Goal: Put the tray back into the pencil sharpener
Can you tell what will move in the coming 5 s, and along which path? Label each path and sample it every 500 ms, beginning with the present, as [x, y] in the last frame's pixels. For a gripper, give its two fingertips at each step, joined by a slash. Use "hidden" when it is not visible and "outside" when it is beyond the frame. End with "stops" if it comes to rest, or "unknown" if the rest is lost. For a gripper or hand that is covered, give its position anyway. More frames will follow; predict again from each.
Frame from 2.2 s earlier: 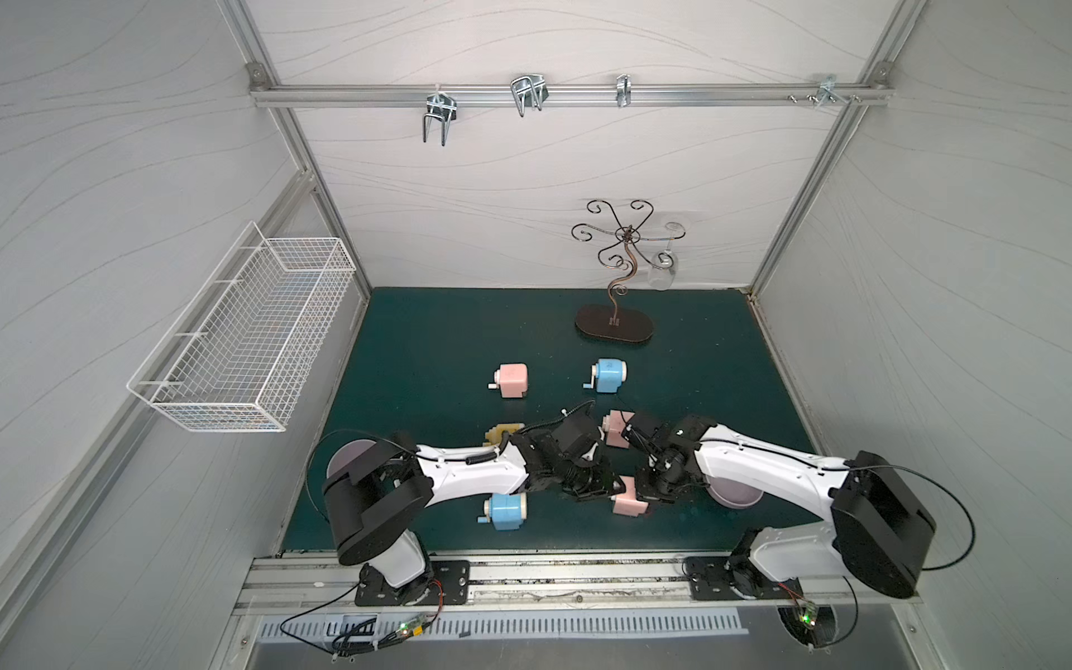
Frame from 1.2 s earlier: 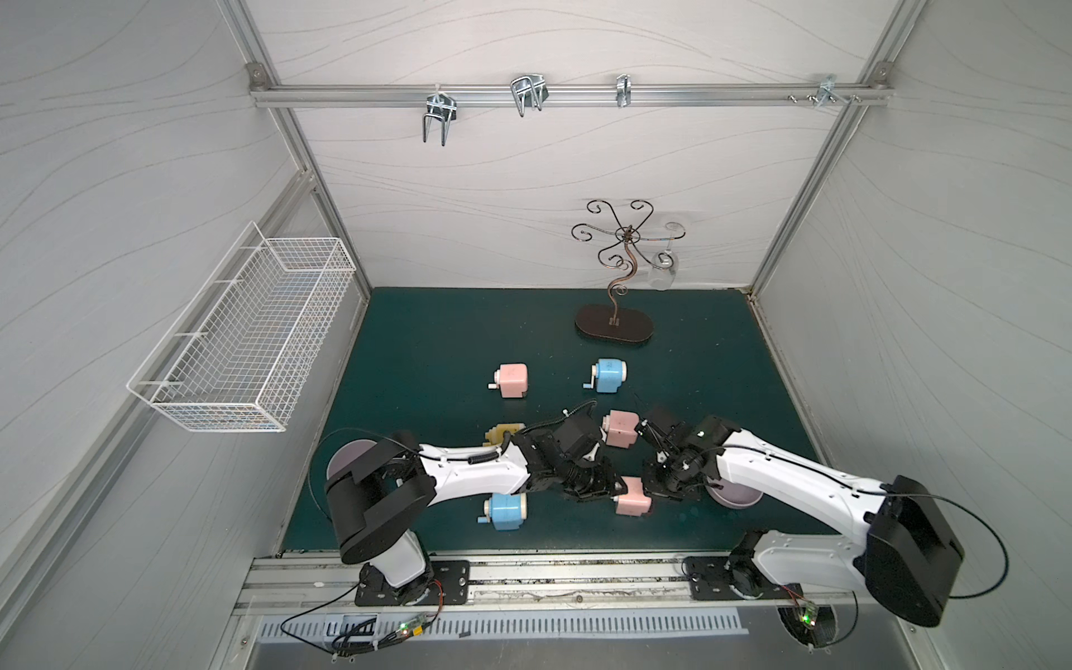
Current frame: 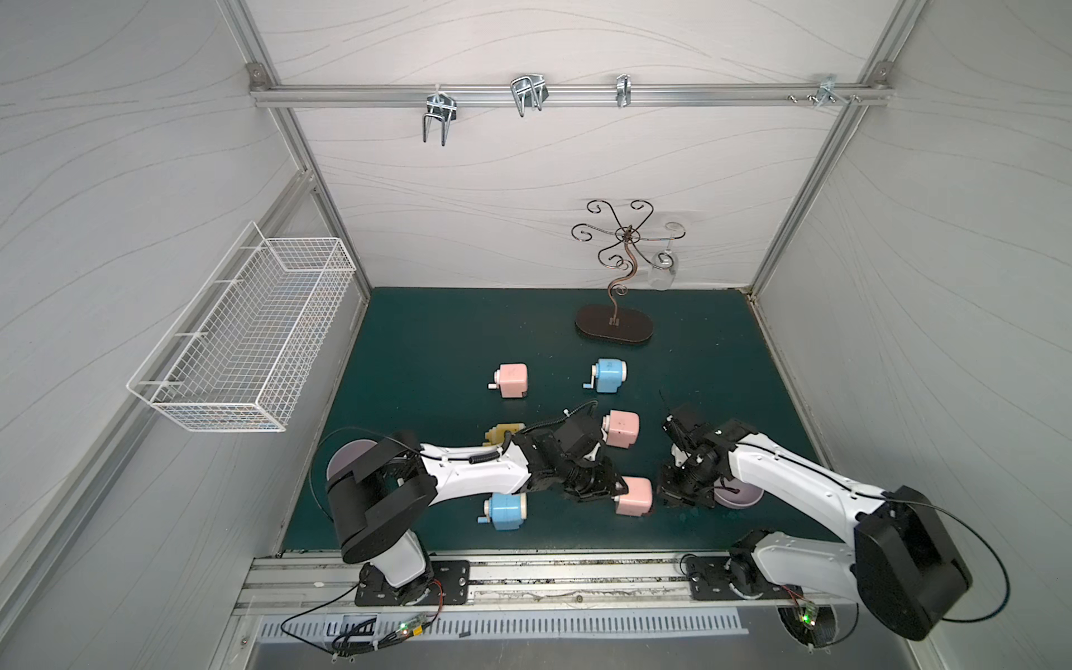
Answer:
left gripper: [616, 497]/[626, 487] [616, 497]/[626, 487] [616, 497]/[626, 487] [617, 497]/[627, 487] [619, 497]/[628, 487] [621, 497]/[630, 486] [633, 469]/[635, 439] [550, 408]/[550, 379] [471, 402]/[464, 381] [453, 410]/[446, 391] [449, 410]/[443, 391]
right gripper: [658, 497]/[660, 484] [654, 497]/[656, 484] [653, 497]/[655, 484] [653, 497]/[654, 484] [652, 496]/[654, 482] [660, 489]/[663, 474] [665, 469]/[672, 449] [664, 426]/[668, 400] [687, 402]/[693, 378] [682, 405]/[687, 388] [684, 409]/[689, 391]

